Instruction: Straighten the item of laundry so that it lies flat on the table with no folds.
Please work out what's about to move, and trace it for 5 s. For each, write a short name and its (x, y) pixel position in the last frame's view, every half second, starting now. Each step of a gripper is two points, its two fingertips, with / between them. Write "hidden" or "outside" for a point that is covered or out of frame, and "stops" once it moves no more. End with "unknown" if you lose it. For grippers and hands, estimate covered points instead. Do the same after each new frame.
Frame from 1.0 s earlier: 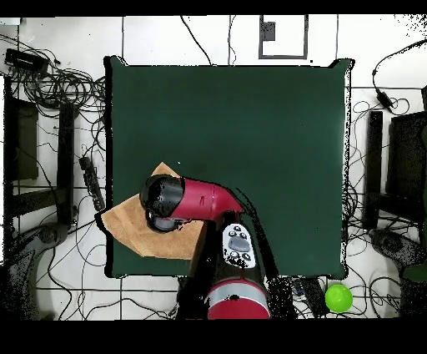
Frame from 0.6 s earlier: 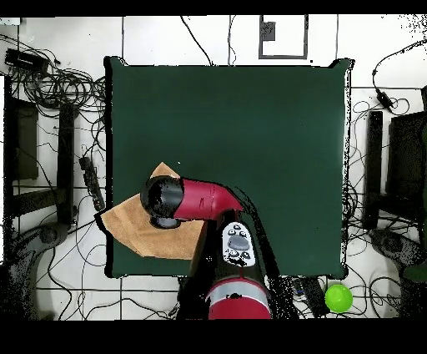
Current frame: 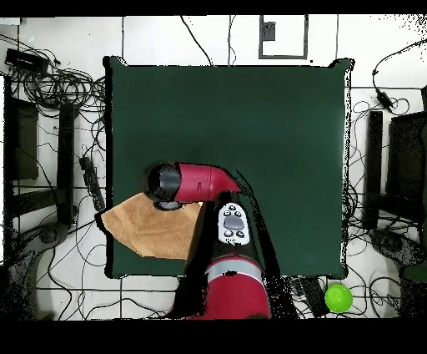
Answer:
tan towel: (165, 220) (165, 220) (165, 220) (165, 220) (165, 220) (165, 220) (165, 220) (165, 219) (165, 210) (169, 198) (173, 188)
gripper: (170, 191)/(183, 191) (163, 177)/(176, 177) (153, 172)/(166, 171) (152, 170)/(165, 170) (157, 170)/(165, 170) (163, 169)/(163, 169) (163, 169)/(163, 169) (164, 168)/(164, 168) (169, 160)/(169, 160) (181, 140)/(181, 140) (193, 127)/(193, 127)

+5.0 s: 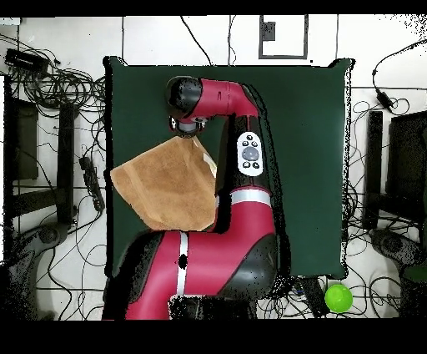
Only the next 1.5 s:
tan towel: (172, 189) (177, 180) (179, 175) (179, 175)
gripper: (190, 130)/(190, 130) (196, 123)/(196, 123) (197, 117)/(201, 117) (193, 117)/(205, 115)

